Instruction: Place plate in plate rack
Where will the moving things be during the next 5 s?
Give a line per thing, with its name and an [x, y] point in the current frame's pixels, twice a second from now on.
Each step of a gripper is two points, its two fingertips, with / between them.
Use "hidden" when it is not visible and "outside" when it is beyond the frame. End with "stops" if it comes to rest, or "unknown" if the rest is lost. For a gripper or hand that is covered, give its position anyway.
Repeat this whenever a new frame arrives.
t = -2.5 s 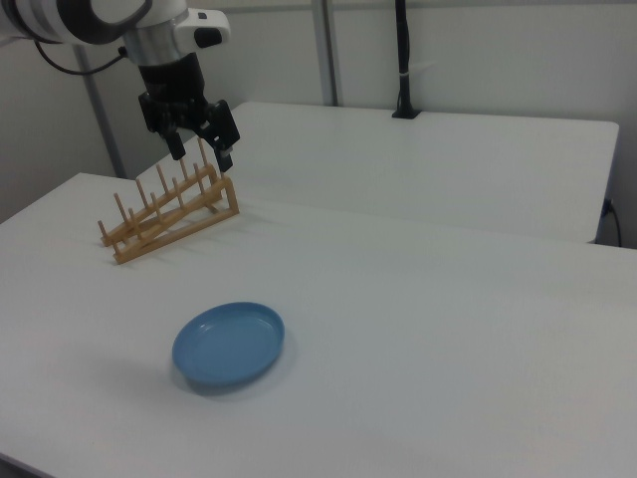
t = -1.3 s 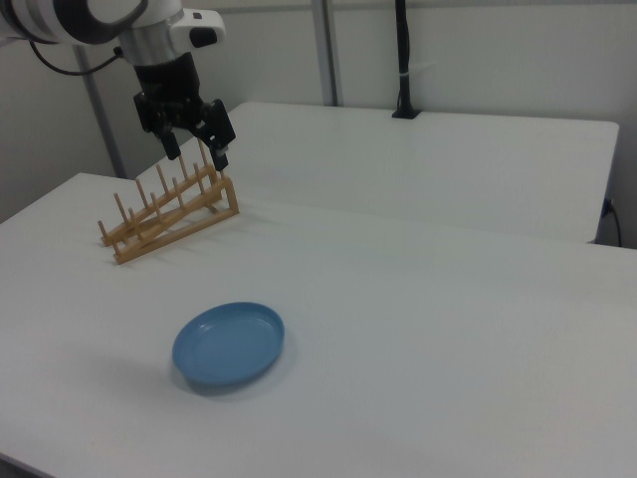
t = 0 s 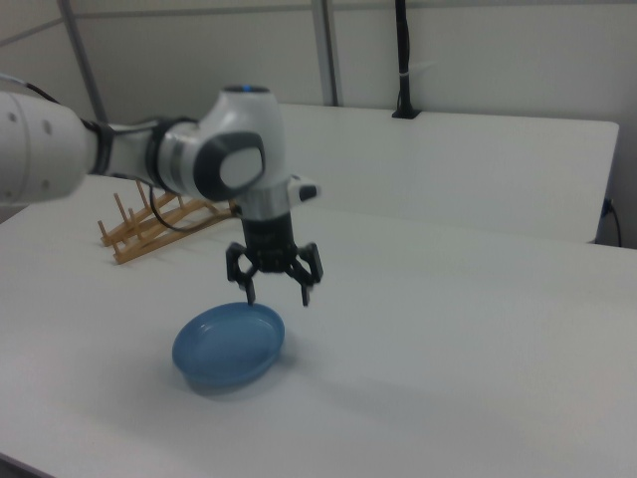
blue plate: [229, 344] [229, 344] [229, 339] [230, 330] [232, 319] [232, 316] [231, 316] [229, 314] [228, 312] [226, 310] [225, 306]
gripper: [304, 302]/[254, 300] [313, 340]/[265, 338] [299, 353]/[272, 349] [281, 335]/[273, 334] [275, 237]/[274, 237] [271, 218]/[271, 218] [292, 283]/[271, 281] [303, 316]/[265, 310] [289, 332]/[272, 328] [276, 323]/[269, 321] [271, 317]/[263, 315]

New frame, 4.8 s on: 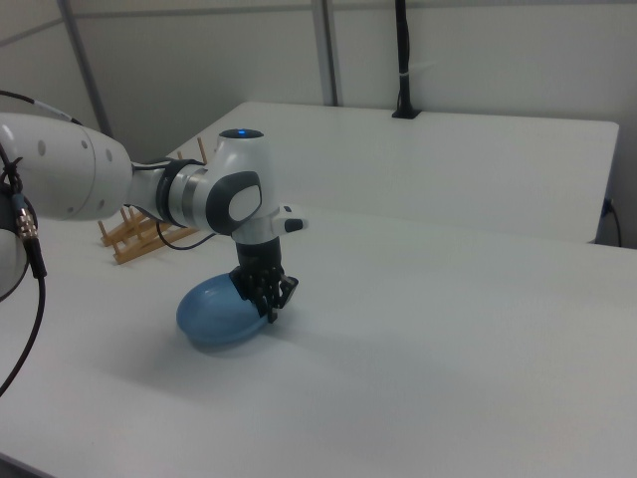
blue plate: [225, 309] [224, 302] [225, 292] [225, 265] [220, 223] [205, 164] [179, 140] [153, 121] [156, 123] [163, 129] [169, 133]
gripper: [274, 321]/[267, 319] [270, 308]/[264, 307] [267, 283]/[264, 283] [267, 271]/[264, 271] [262, 211]/[259, 211] [235, 139]/[232, 140] [209, 97]/[207, 99] [174, 86]/[172, 87] [179, 77]/[178, 78] [186, 89]/[184, 91] [183, 102]/[181, 104]

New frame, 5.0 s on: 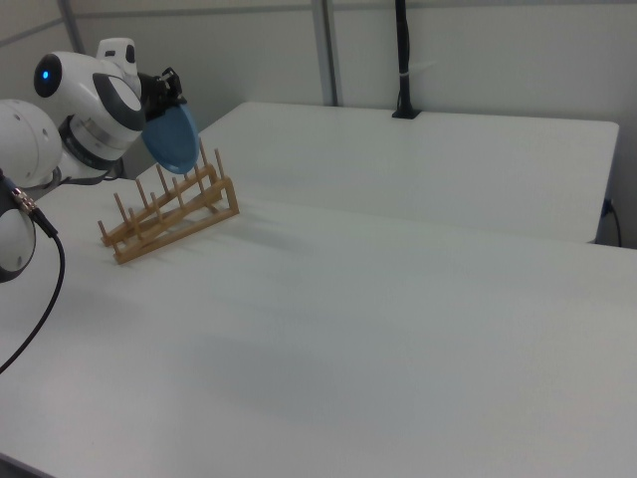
blue plate: [169, 133] [168, 134] [166, 134] [165, 129] [164, 123] [163, 119] [164, 122] [164, 129] [163, 137] [166, 144] [176, 151]
gripper: [183, 101]/[182, 103] [178, 104]/[177, 106] [179, 102]/[177, 104] [179, 102]/[177, 104] [177, 97]/[176, 99] [173, 85]/[172, 87] [171, 88]/[170, 90] [174, 93]/[173, 95] [168, 101]/[167, 103] [167, 109]/[166, 111] [178, 108]/[175, 115]

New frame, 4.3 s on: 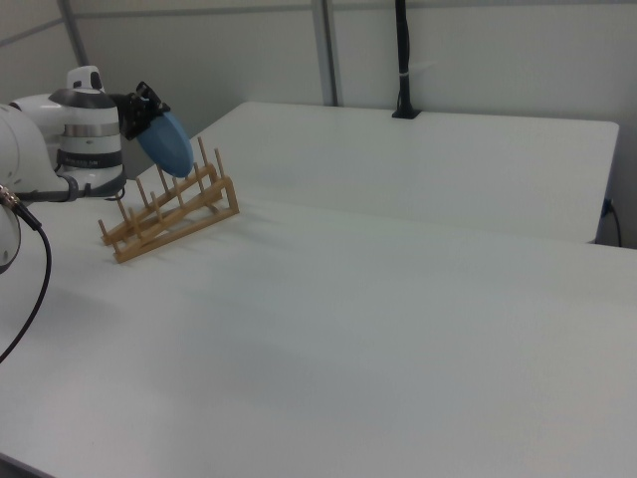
blue plate: [163, 141] [173, 149] [182, 157] stops
gripper: [167, 108]/[166, 110] [169, 110]/[168, 112] [183, 98]/[173, 122] [165, 69]/[151, 101] [133, 24]/[109, 49] [126, 32]/[91, 33] [120, 85]/[89, 65] [139, 147]/[104, 127] [190, 165]/[148, 148] [205, 168]/[162, 155] [213, 169]/[168, 159]

